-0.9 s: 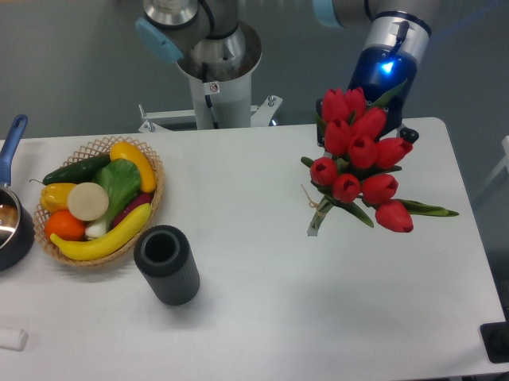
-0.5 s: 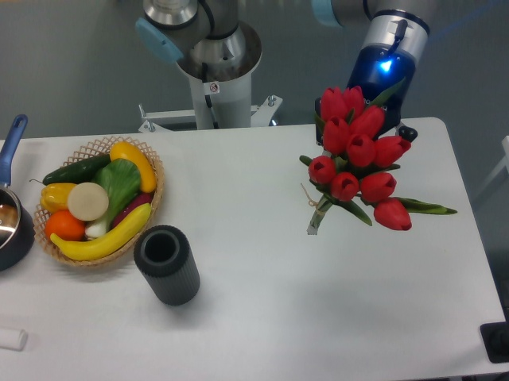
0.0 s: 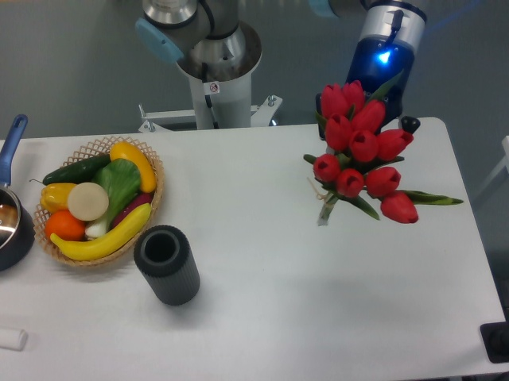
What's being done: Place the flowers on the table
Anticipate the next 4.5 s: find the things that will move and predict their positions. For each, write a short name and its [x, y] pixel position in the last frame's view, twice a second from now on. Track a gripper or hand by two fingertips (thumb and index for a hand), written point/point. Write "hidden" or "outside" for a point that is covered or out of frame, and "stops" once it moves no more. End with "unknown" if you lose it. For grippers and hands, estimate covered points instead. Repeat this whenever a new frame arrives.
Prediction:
red tulip bouquet: [363, 160] [375, 156] [365, 183] [335, 228] [324, 256] [319, 279] [315, 292] stops
dark gray ribbed vase: [167, 264] [167, 264] [167, 264] [167, 264] [167, 264] [167, 264] [166, 262] [178, 276] [188, 293] [188, 293]
human hand: outside outside outside outside outside [122, 364]/[165, 328] [136, 318]/[182, 289] [156, 294]/[208, 272] outside outside
gripper: [356, 183]/[327, 173] [379, 172]/[350, 169] [382, 180]/[355, 180] [355, 217]/[332, 216] [336, 253]/[316, 249] [335, 280]/[316, 275] [342, 286]/[304, 275] [371, 267]/[324, 257] [404, 222]/[355, 204] [410, 164]/[366, 139]

